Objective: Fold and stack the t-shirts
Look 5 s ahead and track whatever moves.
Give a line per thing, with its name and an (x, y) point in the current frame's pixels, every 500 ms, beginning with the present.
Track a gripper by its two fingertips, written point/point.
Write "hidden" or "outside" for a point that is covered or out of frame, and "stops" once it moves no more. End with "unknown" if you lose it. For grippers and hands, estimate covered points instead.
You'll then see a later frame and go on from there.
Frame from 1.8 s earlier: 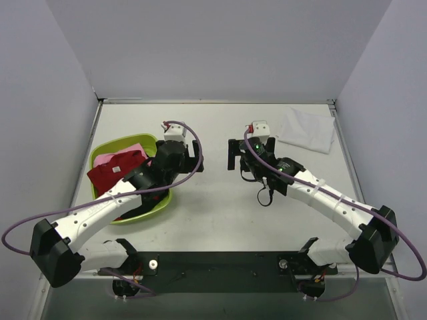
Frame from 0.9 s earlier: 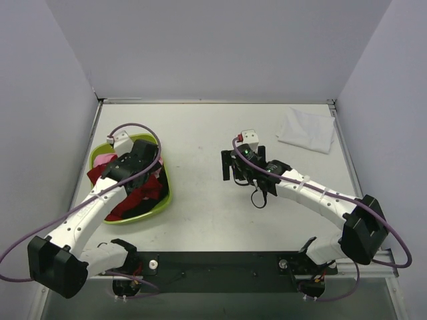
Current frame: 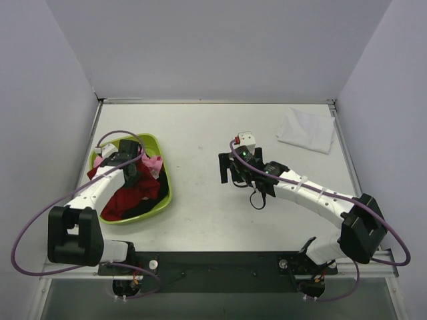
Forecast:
red t-shirt: (125, 185) (129, 171) (189, 160) (247, 178) (257, 190) stops
lime green plastic basket: (131, 178) (131, 178) (131, 178) (131, 178) (131, 178) (131, 178) (131, 178) (130, 178) (113, 175) (99, 172) (97, 171)
pink t-shirt: (127, 164) (128, 171) (127, 171) (126, 169) (126, 168) (126, 168) (126, 168) (125, 168) (113, 167) (103, 166) (103, 166)
black t-shirt: (132, 191) (132, 191) (132, 191) (132, 191) (132, 191) (132, 191) (132, 191) (131, 191) (115, 187) (102, 184) (101, 183)
robot's left gripper: (129, 182)/(129, 182) (123, 148)/(123, 148) (206, 113)/(206, 113) (269, 152)/(269, 152) (234, 169)/(236, 169) (181, 163)/(205, 161) (167, 198)/(190, 193) (185, 196)/(205, 189) (159, 188)/(177, 177) (144, 188)/(160, 174) (155, 165)/(173, 154)
robot's right gripper: (222, 173)/(244, 169) (221, 174)/(243, 169) (236, 167)/(260, 166) (271, 159)/(297, 162) (262, 165)/(289, 167) (250, 166)/(276, 167) (244, 168)/(269, 168) (246, 171)/(271, 170) (245, 171)/(270, 171) (245, 172)/(270, 171) (242, 174)/(267, 172)

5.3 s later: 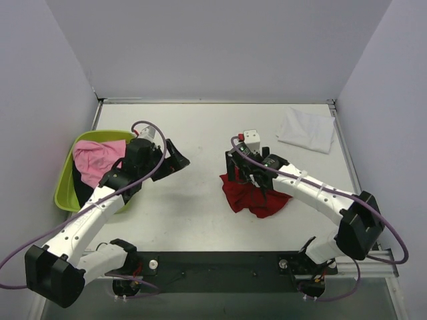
red t-shirt: (256, 191) (256, 191) (255, 192) (247, 179) (237, 169) (244, 190) (250, 199) (251, 199) (251, 199) (213, 181) (180, 170)
robot's left gripper: (170, 170)/(188, 161) (169, 180)/(187, 172) (168, 183)/(186, 175) (165, 183)/(184, 175) (161, 174)/(179, 166) (162, 176)/(180, 167) (185, 197)/(203, 192) (190, 198)/(206, 195) (200, 194)/(200, 194) (170, 113)/(170, 113) (171, 122)/(171, 122)
robot's right gripper: (232, 173)/(254, 170) (220, 180)/(238, 178) (234, 190)/(244, 188) (231, 167)/(231, 167) (244, 125)/(244, 125) (277, 195)/(305, 195) (252, 192)/(277, 191) (254, 194)/(280, 193) (258, 196)/(283, 195) (258, 202)/(283, 201) (258, 202)/(282, 201)

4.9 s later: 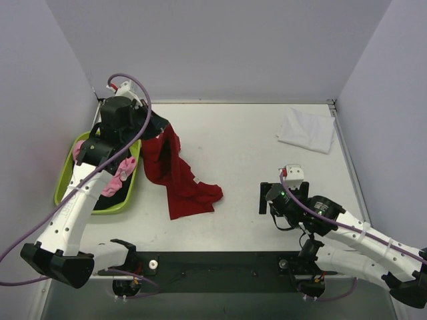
red t-shirt: (175, 173) (192, 158) (231, 153) (213, 163) (203, 166) (201, 168) (198, 169) (198, 161) (198, 152) (200, 156) (203, 167)
robot's left gripper: (166, 121)/(166, 121) (200, 78)/(200, 78) (199, 72)/(199, 72) (176, 111)/(176, 111) (154, 108)/(154, 108) (156, 112)/(156, 112) (156, 113)/(156, 113) (155, 118)/(155, 118) (125, 85)/(125, 85) (105, 82)/(105, 82) (136, 83)/(136, 83)
robot's right gripper: (258, 202)/(283, 201) (253, 203)/(277, 201) (250, 204)/(273, 201) (248, 204)/(271, 201) (237, 212)/(256, 209) (232, 207)/(249, 206) (236, 201)/(249, 201) (246, 199)/(246, 199) (286, 122)/(286, 122) (317, 133)/(317, 133) (319, 139)/(319, 139)

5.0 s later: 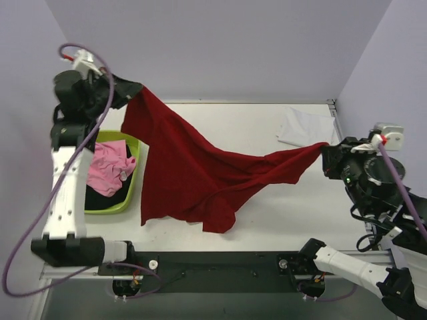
red t-shirt: (204, 168) (215, 174) (216, 177) (216, 177) (216, 177) (216, 177) (216, 177) (215, 177) (211, 167) (215, 152) (205, 165)
robot's left gripper: (141, 85)/(141, 85) (199, 105)/(199, 105) (185, 129)/(206, 127) (175, 204)/(193, 200) (180, 217)/(187, 215) (185, 216)/(191, 215) (189, 215)/(190, 215) (191, 207)/(191, 207) (162, 160)/(162, 160) (129, 112)/(129, 112) (61, 84)/(61, 84)
robot's right gripper: (316, 140)/(316, 140) (293, 159)/(293, 159) (283, 165)/(284, 165) (277, 168)/(277, 168) (276, 171)/(276, 171) (276, 171)/(276, 171) (275, 171)/(276, 171) (275, 171)/(276, 171) (279, 149)/(280, 149) (313, 96)/(313, 96) (360, 88)/(360, 88)

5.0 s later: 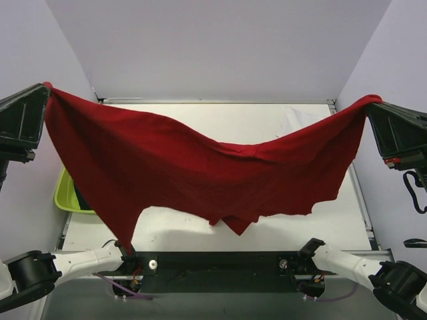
red t-shirt: (204, 167) (220, 170) (230, 93) (235, 96) (237, 133) (232, 145) (229, 151) (227, 153) stops
robot's left gripper: (57, 83)/(57, 83) (143, 53)/(143, 53) (127, 18)/(127, 18) (137, 51)/(137, 51) (164, 163)/(164, 163) (153, 178)/(153, 178) (146, 178)/(146, 178) (141, 186)/(150, 179) (147, 162)/(160, 152) (160, 151)/(173, 142) (161, 157)/(175, 150)
robot's right gripper: (362, 87)/(362, 87) (305, 38)/(306, 38) (323, 10)/(324, 10) (308, 66)/(308, 66) (269, 179)/(269, 179) (276, 191)/(276, 191) (286, 199)/(286, 199) (275, 200)/(296, 207) (256, 171)/(278, 176) (246, 163)/(266, 168) (239, 166)/(259, 169)

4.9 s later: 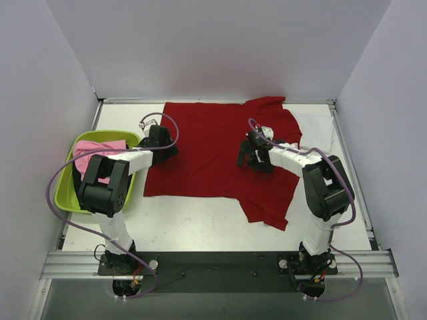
red t-shirt: (225, 155) (224, 156) (218, 162) stops
folded white t-shirt: (306, 131) (306, 131) (306, 131) (306, 131) (306, 131) (306, 131) (306, 131) (307, 130) (314, 127) (322, 123) (320, 123)
robot's left gripper: (161, 157)/(175, 150) (158, 160)/(171, 152) (149, 175)/(162, 166) (153, 163)/(168, 153) (156, 173)/(171, 164) stops
robot's right gripper: (239, 166)/(258, 170) (240, 163)/(259, 167) (241, 160)/(261, 164) (258, 160)/(281, 165) (270, 165)/(289, 175) (287, 126)/(303, 139) (290, 124)/(303, 138) (290, 127)/(302, 142) (305, 122)/(314, 139) (313, 117)/(321, 134) (291, 124)/(303, 139)

